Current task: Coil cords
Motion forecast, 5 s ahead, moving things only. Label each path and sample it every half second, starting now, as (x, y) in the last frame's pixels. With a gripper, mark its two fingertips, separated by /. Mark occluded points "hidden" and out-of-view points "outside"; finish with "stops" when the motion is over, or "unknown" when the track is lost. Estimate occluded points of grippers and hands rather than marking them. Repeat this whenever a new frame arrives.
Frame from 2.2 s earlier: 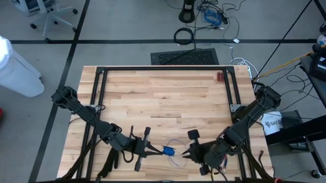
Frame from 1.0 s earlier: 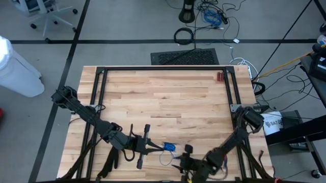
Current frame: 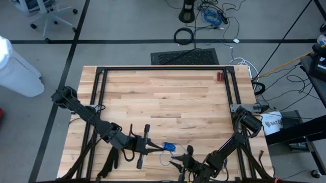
spool of blue wire: (169, 147) (167, 151) (165, 154) (164, 158) (163, 161) (162, 165) (161, 169) (159, 174) stops
robot's left gripper: (163, 150)/(163, 150) (163, 151)/(163, 151) (159, 155)/(159, 155) (158, 159)/(158, 159) (157, 161)/(157, 161) (157, 164)/(157, 164) (155, 169)/(155, 169) (152, 174)/(152, 174) stops
robot's right gripper: (170, 161)/(171, 157) (174, 163)/(174, 163) (187, 176)/(187, 176) (181, 176)/(181, 176) (169, 167)/(169, 167) (169, 163)/(169, 163) (160, 158)/(160, 158) (154, 155)/(154, 155) (151, 157)/(151, 157) (152, 157)/(152, 157) (152, 161)/(152, 161)

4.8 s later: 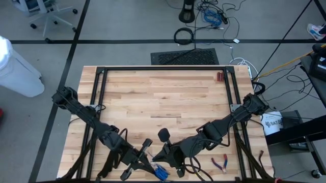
spool of blue wire: (161, 173) (161, 173) (163, 166) (161, 157) (156, 146) (155, 136) (155, 129) (160, 116) (160, 116) (160, 121) (157, 127)
robot's left gripper: (154, 173)/(154, 173) (154, 173)/(154, 173) (155, 170)/(155, 170) (154, 158)/(154, 158) (152, 150)/(152, 150) (147, 139)/(147, 139) (150, 134)/(150, 134) (156, 121)/(156, 121) (156, 121)/(156, 121) (155, 125)/(155, 125) (152, 131)/(152, 131)
robot's right gripper: (153, 160)/(153, 160) (152, 159)/(152, 159) (156, 159)/(156, 159) (163, 154)/(163, 154) (171, 141)/(170, 139) (171, 152)/(171, 150) (160, 142)/(160, 139) (153, 135)/(154, 130) (149, 135)/(149, 130) (147, 133)/(147, 132) (149, 138)/(149, 138)

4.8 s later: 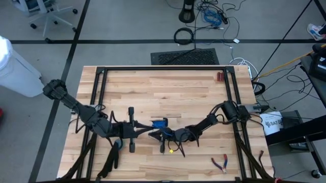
spool of blue wire: (159, 124) (154, 132) (154, 134) (153, 136) (153, 138) (157, 144) (161, 149) (163, 156) (164, 160) (167, 158) (169, 152)
robot's left gripper: (153, 128)/(153, 128) (149, 134)/(149, 134) (147, 140)/(147, 140) (147, 139)/(147, 139) (148, 141)/(148, 141) (153, 145)/(153, 145) (155, 152)/(155, 152) (157, 157)/(157, 157) (158, 162)/(158, 162) (160, 160)/(160, 160) (167, 145)/(167, 145)
robot's right gripper: (148, 134)/(148, 134) (156, 147)/(156, 147) (171, 147)/(171, 147) (173, 150)/(173, 150) (168, 154)/(168, 154) (163, 149)/(163, 149) (160, 148)/(160, 148) (160, 145)/(160, 145) (154, 140)/(154, 140) (157, 143)/(157, 143) (168, 159)/(168, 159)

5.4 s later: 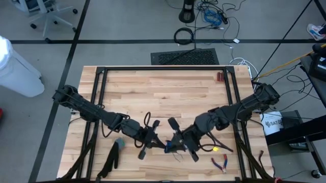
spool of blue wire: (171, 147) (174, 148) (173, 150) (173, 152) (171, 152) (167, 148) (164, 144) stops
robot's left gripper: (166, 147)/(166, 147) (167, 150)/(167, 150) (168, 149)/(168, 149) (166, 154)/(166, 154) (166, 156)/(166, 156) (160, 150)/(160, 150) (158, 146)/(158, 146) stops
robot's right gripper: (165, 153)/(165, 153) (160, 144)/(160, 144) (160, 142)/(160, 142) (166, 131)/(165, 129) (171, 128)/(169, 123) (183, 143)/(182, 138) (167, 157)/(166, 151) (162, 157)/(162, 152) (161, 150)/(161, 145) (161, 149)/(161, 149) (162, 152)/(163, 146)

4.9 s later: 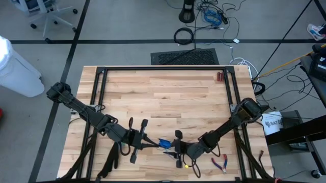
spool of blue wire: (165, 144) (165, 144) (165, 144) (165, 144) (165, 145) (162, 146) (162, 144) (164, 137) (164, 139) (166, 143) (167, 146)
robot's right gripper: (163, 152)/(164, 148) (161, 153)/(161, 148) (159, 154)/(159, 152) (159, 154)/(159, 151) (161, 154)/(161, 154) (175, 156)/(175, 156) (178, 147)/(178, 147) (182, 151)/(182, 151) (178, 148)/(178, 148) (172, 142)/(172, 142) (165, 140)/(165, 140)

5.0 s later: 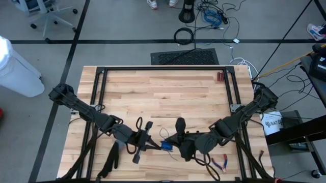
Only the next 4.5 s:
spool of blue wire: (167, 146) (168, 150) (168, 154) (168, 158) (167, 160) (167, 160) (171, 150) (172, 147) (173, 143) (173, 143)
robot's left gripper: (161, 149)/(161, 149) (162, 152)/(162, 152) (162, 154)/(162, 154) (161, 158)/(161, 158) (160, 160)/(160, 160) (160, 160)/(160, 160) (164, 152)/(164, 152) (166, 147)/(166, 147) stops
robot's right gripper: (165, 140)/(165, 140) (163, 144)/(163, 144) (163, 149)/(162, 147) (165, 151)/(162, 146) (160, 141)/(158, 136) (174, 138)/(172, 133) (174, 148)/(173, 143) (168, 142)/(168, 135) (161, 136)/(163, 131) (161, 135)/(161, 135)

